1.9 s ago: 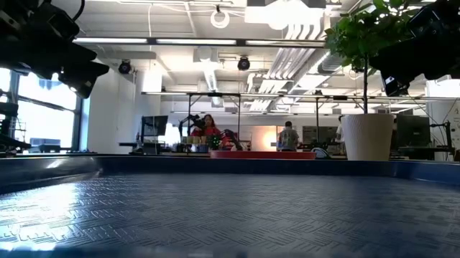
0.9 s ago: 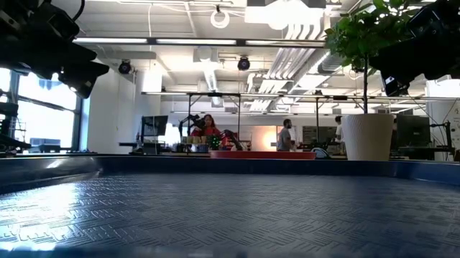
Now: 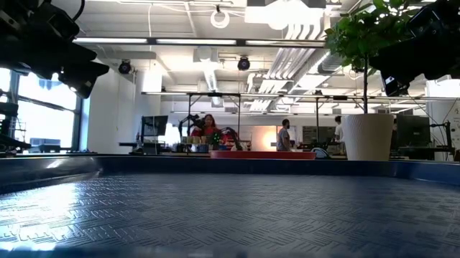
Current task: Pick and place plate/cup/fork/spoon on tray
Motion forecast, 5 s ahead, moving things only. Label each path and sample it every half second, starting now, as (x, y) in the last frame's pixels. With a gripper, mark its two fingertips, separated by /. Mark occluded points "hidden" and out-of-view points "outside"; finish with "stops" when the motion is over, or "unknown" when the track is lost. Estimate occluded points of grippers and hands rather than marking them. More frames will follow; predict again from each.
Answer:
robot's left gripper: (107, 70)/(95, 59) (109, 71)/(100, 58) (121, 45)/(116, 28) outside outside outside (208, 26)/(208, 24) (226, 47)/(226, 47) (228, 86)/(226, 87) (233, 117)/(228, 119) (230, 143)/(224, 146)
robot's right gripper: (378, 71)/(371, 77) (378, 71)/(371, 77) (378, 71)/(371, 77) (378, 71)/(371, 77) (377, 66)/(371, 76) (370, 34)/(365, 45) (361, 38)/(358, 48) (360, 41)/(358, 51) (359, 44)/(357, 54) stops

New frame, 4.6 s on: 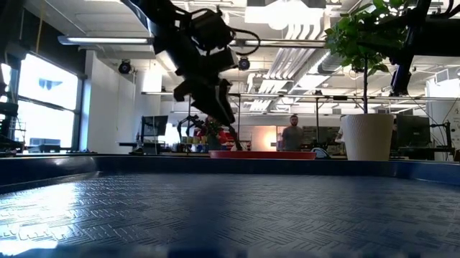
red plate: (262, 158) (262, 158) (262, 158) (257, 158) (249, 158) (248, 132) (247, 106) (239, 93) (263, 49) (281, 54) (289, 78)
robot's left gripper: (233, 122)/(228, 125) (232, 143)/(226, 147) (231, 150)/(224, 154) (230, 155)/(225, 160) (226, 162)/(225, 162) (234, 137)/(234, 137) (234, 99)/(234, 99) (225, 75)/(225, 75) (177, 37)/(176, 37) (162, 39)/(161, 39) (142, 75)/(140, 75)
robot's right gripper: (359, 44)/(357, 54) (359, 45)/(357, 55) (359, 46)/(357, 56) (358, 47)/(356, 57) (358, 47)/(356, 56) (358, 47)/(356, 57) (358, 51)/(357, 60) (358, 54)/(357, 63) (358, 55)/(357, 64) stops

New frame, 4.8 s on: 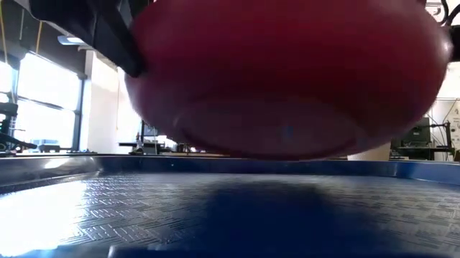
red plate: (287, 72) (290, 88) (285, 116) (284, 149) (286, 162) stops
robot's left gripper: (147, 73)/(145, 73) (131, 104)/(128, 104) (114, 127)/(109, 128) (119, 137)/(95, 142) (145, 85)/(112, 86) (154, 44)/(138, 39) (150, 3)/outside outside outside outside outside
robot's right gripper: (356, 58)/(355, 67) (356, 57)/(355, 66) (357, 56)/(356, 66) (357, 54)/(356, 63) (358, 50)/(356, 59) (364, 8)/(361, 19) (385, 20)/(386, 32) (426, 28)/(427, 39) outside outside outside

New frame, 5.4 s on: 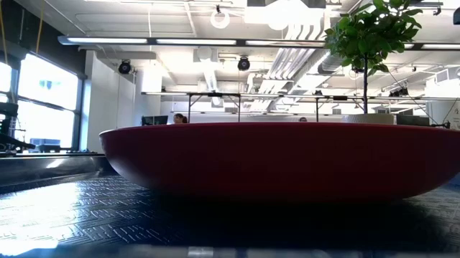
green translucent cup: hidden hidden hidden hidden hidden (411, 61) (406, 78) (401, 102) (396, 126) stops
robot's left gripper: outside outside outside outside outside outside outside (162, 1)/outside stops
robot's right gripper: outside outside outside outside outside (441, 65)/(441, 65) (419, 95)/(419, 95) (412, 121)/(412, 121) (410, 123)/(410, 123) (411, 122)/(414, 123) (410, 121)/(417, 122)

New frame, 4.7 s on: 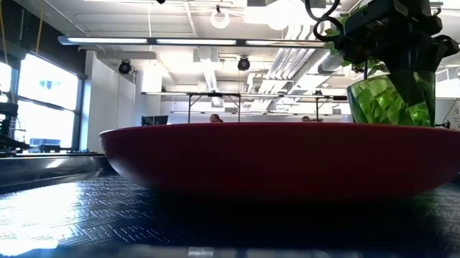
robot's left gripper: (162, 3)/outside (162, 3)/outside (162, 3)/outside (163, 6)/(162, 3) (138, 28)/(140, 26) (118, 60)/(123, 60) (94, 99)/(100, 100) (84, 127)/(96, 130) (90, 143)/(101, 145) (83, 155)/(94, 159) (88, 161)/(98, 164)
robot's right gripper: (409, 122)/(416, 123) (411, 121)/(419, 122) (406, 105)/(414, 107) (383, 81)/(391, 85) (364, 54)/(369, 60) (370, 33)/(373, 39) (373, 30)/(375, 36) (373, 30)/(375, 36) (369, 31)/(372, 37) (366, 32)/(368, 37) (365, 31)/(368, 37)

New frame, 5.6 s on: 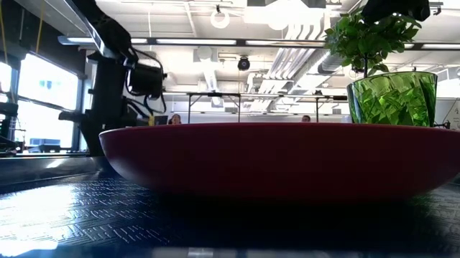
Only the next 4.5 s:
fork with wooden handle: hidden hidden (115, 105) (120, 54) (85, 76) (54, 104) (42, 147) (42, 161) (47, 174) (49, 176)
robot's left gripper: (97, 159)/(100, 159) (108, 135)/(111, 135) (126, 112)/(130, 110) (136, 69)/(140, 66) (115, 69)/(121, 67) (77, 119)/(84, 117) (51, 156)/(60, 155) (33, 171)/(42, 170) (41, 171)/(58, 170) (22, 140)/(40, 139)
robot's right gripper: (364, 30)/(367, 35) (364, 30)/(367, 35) (364, 30)/(367, 35) (366, 32)/(368, 37) (369, 39)/(373, 44) (376, 51)/(380, 55) stops

